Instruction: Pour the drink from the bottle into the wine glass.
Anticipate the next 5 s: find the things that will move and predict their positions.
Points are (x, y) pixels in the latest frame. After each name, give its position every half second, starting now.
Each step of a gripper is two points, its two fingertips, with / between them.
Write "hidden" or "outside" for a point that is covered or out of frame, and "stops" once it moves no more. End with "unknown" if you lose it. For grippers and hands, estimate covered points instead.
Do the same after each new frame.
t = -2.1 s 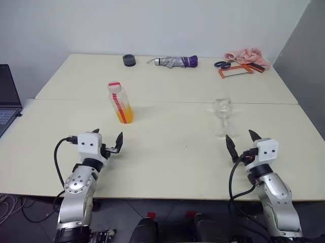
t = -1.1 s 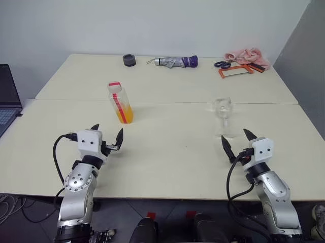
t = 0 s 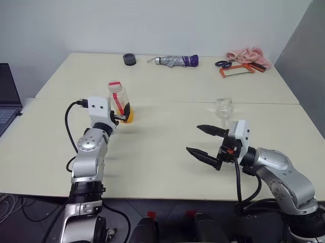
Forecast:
clear bottle of orange drink: (121, 104) (121, 104) (121, 104) (121, 104) (144, 114) (168, 123) (180, 126) (180, 127) (181, 127) (181, 124) (181, 124)
bottle cap with red stripe: (115, 87) (115, 87) (115, 87) (115, 87) (141, 96) (167, 106) (180, 110) (181, 111) (182, 111) (181, 107) (182, 106)
left gripper: (107, 100)/(129, 103) (109, 94)/(131, 96) (110, 90)/(133, 93) (113, 90)/(131, 92) (142, 99)/(155, 105) (172, 109)/(179, 119) (186, 112)/(190, 125) (187, 114)/(191, 127) (189, 114)/(192, 128) (189, 111)/(192, 124) (189, 111)/(192, 123)
right gripper: (186, 147)/(197, 127) (181, 144)/(191, 121) (177, 140)/(188, 117) (177, 140)/(187, 116) (178, 130)/(190, 108) (179, 119)/(194, 99) (173, 117)/(188, 98) (171, 115)/(181, 102) (170, 117)/(178, 102) (171, 114)/(187, 98) (170, 108)/(189, 93)

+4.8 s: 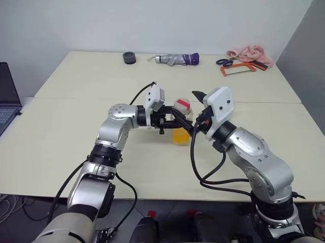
right gripper: (170, 107)/(192, 92) (171, 110)/(184, 96) (171, 112)/(177, 99) (171, 110)/(181, 98) (168, 105)/(187, 93) (171, 106)/(188, 95) (172, 114)/(188, 97) (173, 116)/(189, 96) (172, 108)/(190, 90) (178, 109)/(196, 91) (171, 108)/(189, 89)

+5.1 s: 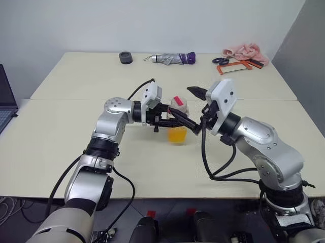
bottle cap with red stripe: (178, 104) (178, 104) (177, 104) (176, 104) (175, 104) (175, 104) (176, 104) (177, 104) (178, 104) (182, 103) (207, 102)
right gripper: (168, 107)/(186, 88) (168, 104)/(186, 84) (170, 105)/(188, 85) (173, 107)/(191, 87) (174, 107)/(192, 89) (175, 110)/(190, 92) (172, 112)/(186, 93) (170, 114)/(183, 94) (166, 110)/(178, 93) (172, 106)/(180, 94) (196, 104)/(207, 93)

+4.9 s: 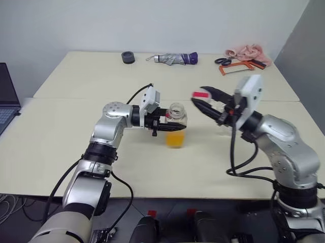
clear bottle of orange drink: (176, 126) (169, 120) (157, 111) (116, 99) (106, 98) (104, 99) (102, 100) (101, 101) stops
bottle cap with red stripe: (202, 96) (230, 127) (252, 151) hidden hidden hidden hidden hidden (251, 151) stops
clear wine glass: (224, 114) (224, 114) (224, 114) (226, 114) (226, 114) (226, 114) (225, 114) (224, 114) (224, 114) (223, 114) (225, 103)
left gripper: (184, 113)/(186, 127) (176, 108)/(180, 119) (161, 99)/(168, 107) (110, 86)/(124, 90) (97, 90)/(114, 93) (93, 98)/(113, 102) (90, 108)/(112, 112) (118, 118)/(133, 130) (146, 128)/(154, 147) (160, 133)/(164, 156) (161, 134)/(166, 158)
right gripper: (191, 98)/(201, 87) (218, 128)/(232, 117) (245, 153)/(262, 139) (180, 130)/(194, 112) (165, 129)/(178, 110) (163, 134)/(175, 115) (162, 140)/(174, 121) (183, 131)/(194, 114) (205, 122)/(214, 108) (216, 121)/(223, 109) (219, 113)/(224, 106)

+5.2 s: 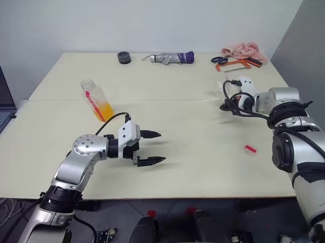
clear wine glass: (225, 95) (217, 92) (218, 103) (210, 114) (178, 111) (163, 112) (165, 111) (167, 110) stops
left gripper: (161, 135)/(166, 158) (158, 130)/(164, 151) (153, 123)/(161, 143) (146, 120)/(157, 138) (131, 119)/(145, 134) (125, 117)/(140, 132) (128, 114)/(143, 130) (122, 117)/(139, 131) (102, 125)/(123, 132) (86, 124)/(110, 128) (86, 108)/(109, 112)
right gripper: (219, 107)/(224, 102) (212, 106)/(217, 103) (209, 115)/(215, 114) (198, 123)/(205, 122) (171, 121)/(177, 119) (158, 126)/(168, 119) (157, 132)/(171, 119) (163, 139)/(174, 123) (170, 149)/(181, 129) (175, 155)/(183, 132) (171, 153)/(181, 129)

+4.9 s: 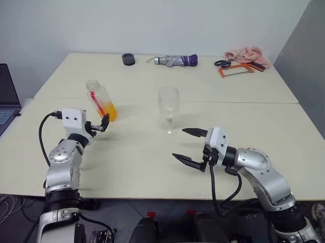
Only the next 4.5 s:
clear bottle of orange drink: (102, 102) (102, 102) (102, 101) (106, 98) (142, 73) (145, 75) (145, 72) (145, 69) (146, 66) (146, 62)
left gripper: (85, 110)/(109, 113) (90, 102)/(111, 106) (91, 100)/(110, 103) (96, 97)/(113, 100) (136, 68)/(147, 79) (146, 67)/(151, 82) (147, 65)/(150, 79) (147, 61)/(149, 76) (147, 57)/(148, 73) (146, 53)/(147, 69)
right gripper: (172, 153)/(182, 130) (167, 152)/(176, 128) (166, 150)/(176, 125) (167, 147)/(177, 122) (175, 120)/(192, 100) (177, 115)/(196, 98) (176, 118)/(195, 102) (176, 120)/(195, 105) (175, 123)/(194, 106) (174, 125)/(193, 108)

